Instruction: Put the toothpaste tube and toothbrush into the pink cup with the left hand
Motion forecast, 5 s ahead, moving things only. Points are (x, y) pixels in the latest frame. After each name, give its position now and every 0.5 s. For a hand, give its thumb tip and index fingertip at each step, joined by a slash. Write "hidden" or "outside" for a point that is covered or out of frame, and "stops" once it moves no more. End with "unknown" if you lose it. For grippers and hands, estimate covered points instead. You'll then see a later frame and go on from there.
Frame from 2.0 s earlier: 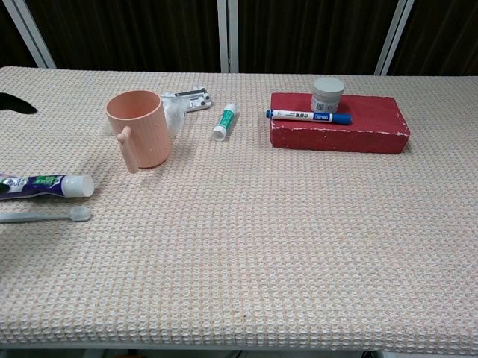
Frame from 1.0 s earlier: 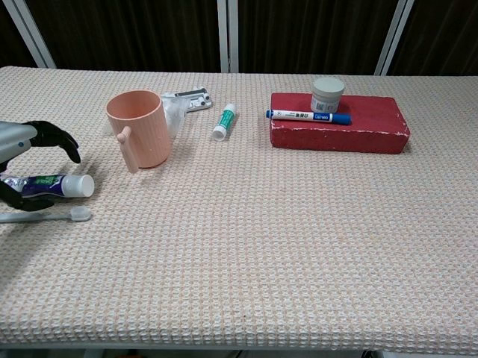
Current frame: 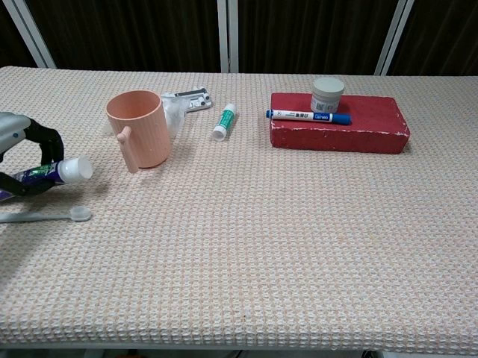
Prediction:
purple toothpaste tube: (40, 177) (32, 92) (86, 31) (127, 43) (133, 65) (136, 91) (138, 99) (139, 104) (152, 117) stops
pink cup: (140, 130) (140, 130) (140, 130) (140, 130) (139, 130) (139, 129) (141, 133) (143, 141) stops
five-fingered robot hand: (52, 183)/(58, 163) (12, 122)/(15, 89) outside (132, 31)/(124, 19) (130, 54)/(122, 32) (134, 83)/(124, 54) (133, 86)/(125, 63) (127, 75)/(125, 67) (129, 84)/(139, 78) (110, 55)/(125, 47) (29, 128)/(44, 77)

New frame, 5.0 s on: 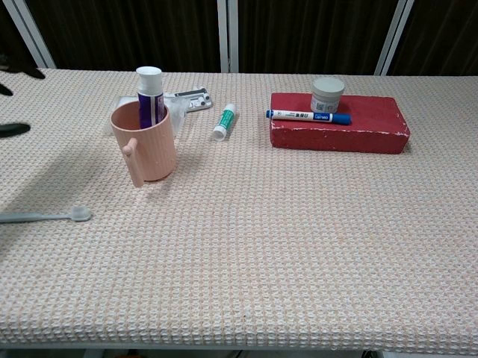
white toothbrush: (39, 216) (39, 216) (39, 216) (39, 216) (36, 216) (24, 155) (36, 56) (103, 14) (121, 37) (123, 54) (143, 122)
five-fingered robot hand: (29, 128)/(44, 77) (1, 235)/(40, 189) (8, 227)/(32, 202) (15, 225)/(31, 209) (17, 222)/(23, 210) (9, 168)/(11, 155) outside (100, 9)/(101, 5) (124, 37)/(120, 29) (125, 63)/(122, 52) (123, 63)/(140, 51)

